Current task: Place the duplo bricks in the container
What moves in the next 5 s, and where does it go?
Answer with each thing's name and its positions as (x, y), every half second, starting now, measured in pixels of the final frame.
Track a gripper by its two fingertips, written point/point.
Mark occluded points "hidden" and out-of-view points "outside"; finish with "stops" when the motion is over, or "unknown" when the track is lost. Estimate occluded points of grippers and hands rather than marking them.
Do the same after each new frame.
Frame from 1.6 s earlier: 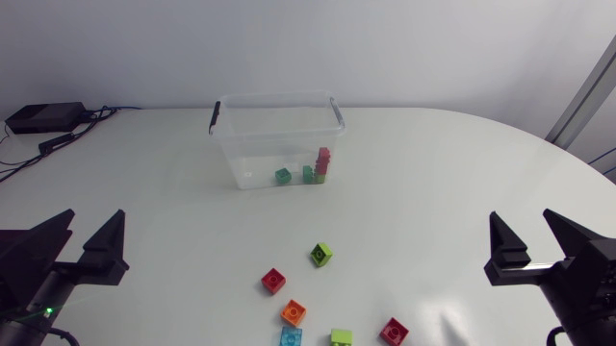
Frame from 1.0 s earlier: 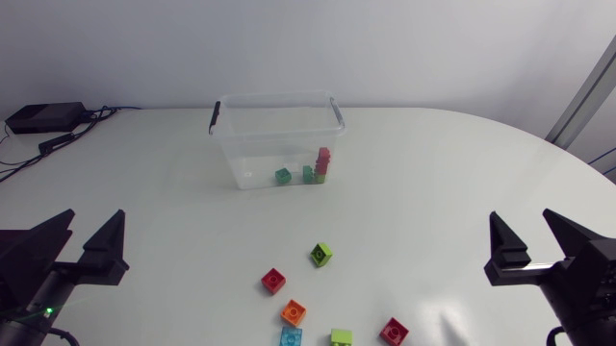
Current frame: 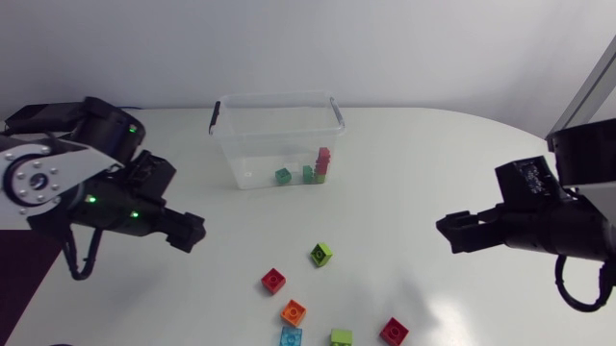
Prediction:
red duplo brick: (273, 281) (273, 281) (273, 281) (272, 282) (270, 284) (267, 277) (262, 264) hidden hidden hidden (251, 161)
red duplo brick: (394, 333) (394, 333) (394, 333) (394, 333) (394, 333) (394, 333) hidden hidden hidden hidden (340, 156)
robot's left gripper: (168, 227)/(205, 243) (224, 254)/(253, 279) (244, 271)/(270, 299) (245, 256)/(273, 281) (250, 278)/(278, 303) (257, 294)/(269, 304) (249, 246)/(262, 253) (254, 154)/(267, 158) (250, 125)/(263, 127) (236, 111)/(265, 115) (217, 105)/(254, 111)
robot's right gripper: (435, 227)/(479, 218) (397, 270)/(432, 252) (381, 308)/(413, 280) (381, 310)/(413, 282) (381, 310)/(413, 282) (380, 326)/(409, 295) outside/(406, 315) (391, 338)/(400, 324) (376, 288)/(386, 276) (352, 214)/(364, 205) (335, 159)/(347, 154)

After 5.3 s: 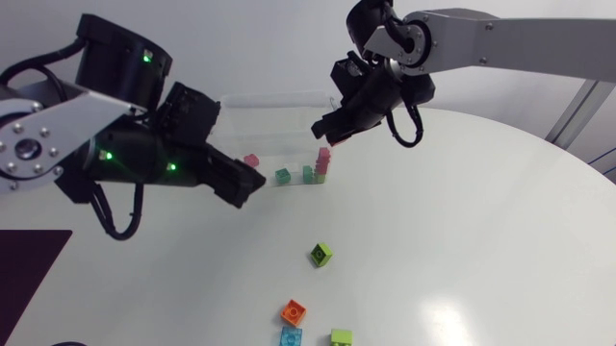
red duplo brick: (334, 136) (326, 113) (321, 143) (281, 157) (281, 157) (281, 157) (281, 157) hidden (281, 157) stops
lime green duplo brick: (321, 254) (321, 254) (321, 254) (321, 254) (321, 254) hidden hidden (315, 251) hidden (263, 117) (260, 119)
robot's left gripper: (233, 171)/(266, 191) (247, 230)/(275, 263) (247, 243)/(273, 276) (263, 269)/(285, 303) (303, 243)/(323, 273) (316, 242)/(333, 270) (319, 252)/(329, 268) (313, 249)/(321, 259) (292, 186)/(302, 196) (261, 121)/(273, 127) (253, 114)/(264, 117)
robot's right gripper: (330, 141)/(342, 136) (320, 117)/(332, 113) (313, 117)/(340, 108) (346, 144)/(387, 129) (377, 227)/(415, 203) (387, 259)/(423, 230) (394, 268)/(431, 237) (371, 314)/(398, 271) outside/(373, 309) outside/(357, 314) outside/(349, 320)

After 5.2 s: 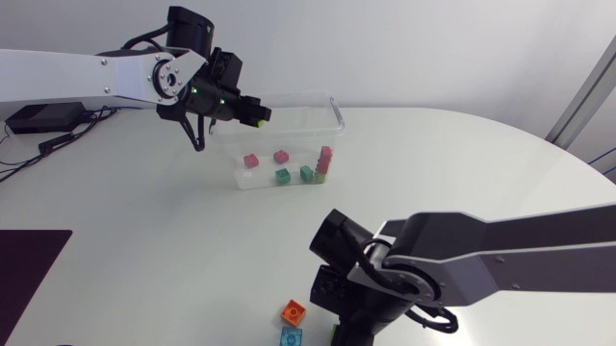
lime green duplo brick: (259, 120) (270, 146) (278, 164) stops
lime green duplo brick: (342, 336) (348, 304) (344, 223) (337, 158) (330, 128) (322, 121) (321, 124) stops
translucent blue duplo brick: (291, 337) (291, 337) (291, 337) (291, 337) (291, 337) (291, 337) (291, 337) (293, 338) (295, 338) (289, 328) (278, 311)
orange duplo brick: (294, 312) (294, 312) (294, 312) (294, 312) (294, 312) (294, 312) (296, 312) (302, 310) (308, 309) stops
robot's left gripper: (252, 119)/(263, 122) (244, 110)/(269, 116) (222, 104)/(256, 115) (246, 219)/(269, 247) (250, 253)/(266, 290) (260, 274)/(268, 312) (280, 290)/(291, 327) (285, 305)/(300, 338) (283, 320)/(294, 339) (288, 319)/(294, 328) (251, 294)/(257, 302)
robot's right gripper: outside/(345, 327) (342, 323)/(346, 311) (345, 222)/(352, 214) (334, 152)/(343, 147) (325, 127)/(334, 123) (314, 122)/(323, 119) stops

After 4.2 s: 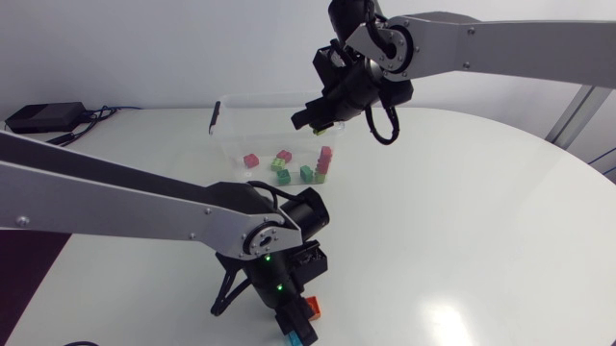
lime green duplo brick: (321, 126) (321, 127) (320, 128) (320, 130) (310, 145) (300, 160) (293, 172) stops
translucent blue duplo brick: (295, 338) (285, 321) (274, 304) (263, 286) (262, 245) (261, 203) (262, 147) (269, 108) (271, 98) (273, 97) (277, 107)
robot's left gripper: (289, 322)/(296, 334) (280, 312)/(286, 321) (244, 282)/(259, 302) (238, 260)/(262, 287) (238, 259)/(263, 286) (233, 249)/(259, 274) (228, 141)/(262, 145) (237, 117)/(269, 114) (238, 102)/(270, 98) (240, 104)/(272, 98) (238, 95)/(271, 89)
robot's right gripper: (314, 125)/(322, 122) (314, 126)/(322, 122) (315, 128)/(323, 124) (313, 129)/(322, 125) (302, 106)/(310, 103) (297, 111)/(322, 103) (294, 106)/(328, 99) (289, 96)/(324, 94) (277, 97)/(312, 96) (267, 97)/(302, 96) (274, 104)/(308, 101)

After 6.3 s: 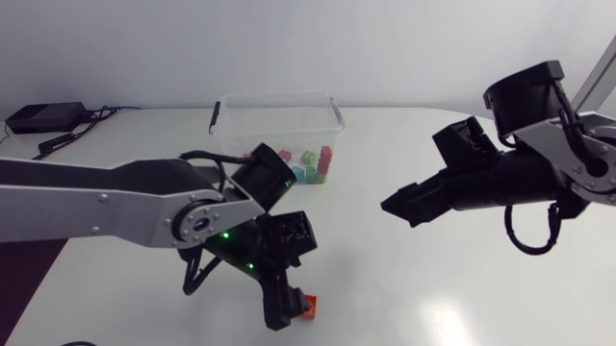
orange duplo brick: (306, 306) (306, 306) (306, 306) (307, 310) (306, 262) (290, 144) (271, 114) (262, 146) (265, 156) stops
robot's left gripper: (296, 272)/(304, 318) (303, 284)/(306, 329) (301, 293)/(304, 333) (300, 310)/(300, 327) (298, 264)/(301, 279) (283, 127)/(292, 136) (257, 99)/(268, 104) (239, 102)/(267, 112) (174, 72)/(216, 82) (96, 92)/(153, 102) (39, 134)/(107, 144)
robot's right gripper: (380, 208)/(413, 194) (405, 222)/(433, 209) (418, 223)/(445, 210) (421, 224)/(449, 211) (408, 245)/(435, 227) (400, 254)/(429, 234) (398, 255)/(428, 234) (406, 249)/(440, 227) (441, 224)/(484, 206) (484, 216)/(538, 203) (501, 224)/(561, 212)

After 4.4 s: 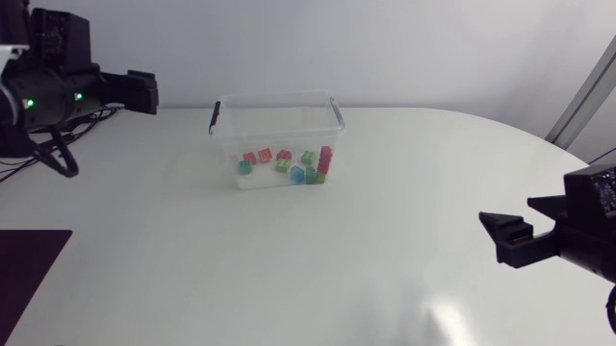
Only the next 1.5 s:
robot's left gripper: (109, 85)/(163, 95) (46, 126)/(112, 136) (47, 171)/(111, 179) (75, 210)/(130, 214)
robot's right gripper: (476, 217)/(528, 204) (500, 223)/(558, 211) (496, 219)/(556, 211) (487, 214)/(543, 212)

